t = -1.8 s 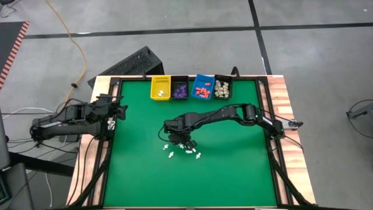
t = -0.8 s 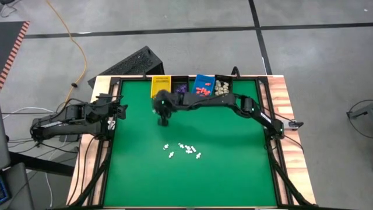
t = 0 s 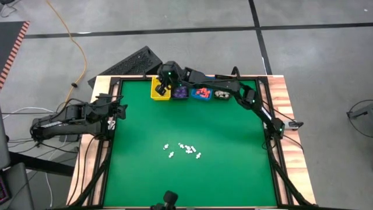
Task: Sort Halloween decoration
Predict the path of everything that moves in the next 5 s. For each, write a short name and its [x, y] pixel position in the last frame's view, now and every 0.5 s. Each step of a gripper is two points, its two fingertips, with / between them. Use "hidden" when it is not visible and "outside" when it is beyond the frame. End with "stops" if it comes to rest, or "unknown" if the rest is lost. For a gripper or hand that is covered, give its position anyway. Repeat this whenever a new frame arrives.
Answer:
robot's right gripper: [158, 77]/[159, 76] [163, 84]/[164, 82] [159, 86]/[163, 81] [157, 126]/[156, 120] [166, 147]/[164, 141] [163, 148]/[161, 142] [165, 150]/[162, 145] [169, 148]/[168, 145] [162, 138]/[161, 136] [159, 96]/[159, 95] [161, 86]/[165, 82]

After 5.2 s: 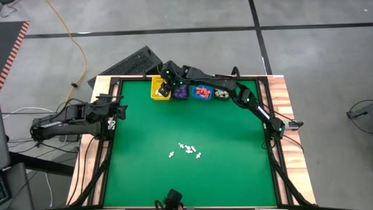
white toy bone: [198, 155] [198, 155] [198, 155] [198, 155] [198, 155] [198, 155] [198, 155] [199, 156] [200, 156] [190, 127] [172, 96]
robot's left gripper: [121, 103]/[128, 106] [122, 105]/[129, 107] [125, 107]/[131, 109] [130, 104]/[135, 107] [132, 104]/[136, 108] [133, 102]/[138, 107] [137, 104]/[143, 108] stops
robot's right gripper: [162, 85]/[166, 80] [164, 86]/[168, 81] [178, 95]/[180, 89] [215, 106]/[217, 100] [223, 118]/[225, 113] [203, 146]/[205, 141] [199, 160]/[198, 152] [201, 159]/[199, 154] [200, 157]/[200, 156] [191, 131]/[191, 130] [170, 95]/[171, 94]

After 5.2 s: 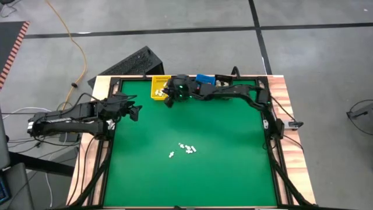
robot's left gripper: [136, 102]/[142, 106] [136, 102]/[142, 106] [136, 102]/[142, 106] [136, 102]/[143, 106] [139, 102]/[144, 106] [139, 101]/[145, 106] [139, 101]/[145, 106] [140, 101]/[146, 106] [145, 103]/[150, 108] [146, 103]/[151, 108] [147, 105]/[152, 111]
robot's right gripper: [163, 90]/[164, 90] [159, 91]/[161, 88] [160, 84]/[163, 79] [181, 79]/[182, 73] [217, 94]/[218, 89] [207, 122]/[208, 117] [197, 143]/[198, 138] [197, 149]/[199, 145] [197, 149]/[198, 144] [192, 147]/[193, 142] [198, 147]/[199, 142]

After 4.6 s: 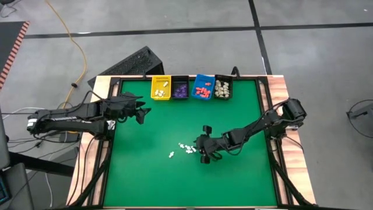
white toy bone: [193, 149] [193, 149] [193, 149] [193, 148] [193, 146] [193, 141] [186, 121] [171, 96] hidden [167, 92] [167, 92]
robot's right gripper: [193, 147]/[193, 142] [198, 147]/[199, 142] [194, 152]/[196, 145] [193, 154]/[195, 146] [193, 150]/[196, 144] [195, 145]/[195, 144] [189, 122]/[190, 121] [169, 92]/[169, 92] [161, 86]/[163, 84] [162, 86]/[167, 80] [198, 101]/[200, 94]

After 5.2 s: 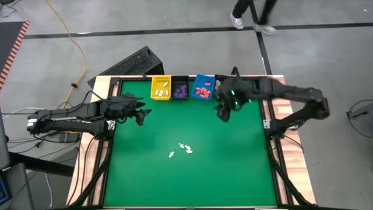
white toy bone: [188, 148] [188, 148] [188, 148] [188, 147] [188, 147] [188, 147] [188, 146] [188, 145] [189, 144] [176, 112] [170, 87]
robot's right gripper: [213, 107]/[216, 100] [199, 140]/[202, 133] [185, 148]/[188, 141] [186, 150]/[188, 145] [187, 145]/[187, 145] [184, 136]/[185, 135] [185, 150]/[188, 144] [189, 146]/[192, 143] [190, 143]/[190, 142] [177, 116]/[177, 115] [173, 82]/[174, 82]

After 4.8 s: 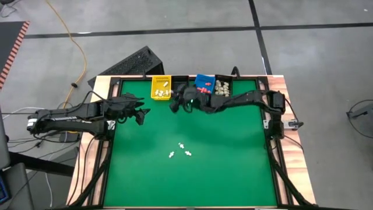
white toy bone: [172, 92] [167, 80] [157, 82] [158, 87] [158, 93] [159, 96] stops
white toy bone: [181, 145] [181, 145] [181, 145] [181, 145] [181, 145] hidden hidden [181, 145] [176, 136] [163, 104] [162, 83]
robot's right gripper: [172, 93]/[173, 92] [169, 80]/[170, 80] [158, 83]/[159, 82] [159, 86]/[165, 82] [180, 117]/[182, 110] [178, 143]/[180, 137] [180, 147]/[183, 140] [179, 148]/[182, 143] [176, 142]/[177, 141] [163, 103]/[163, 102] [162, 82]/[162, 82]

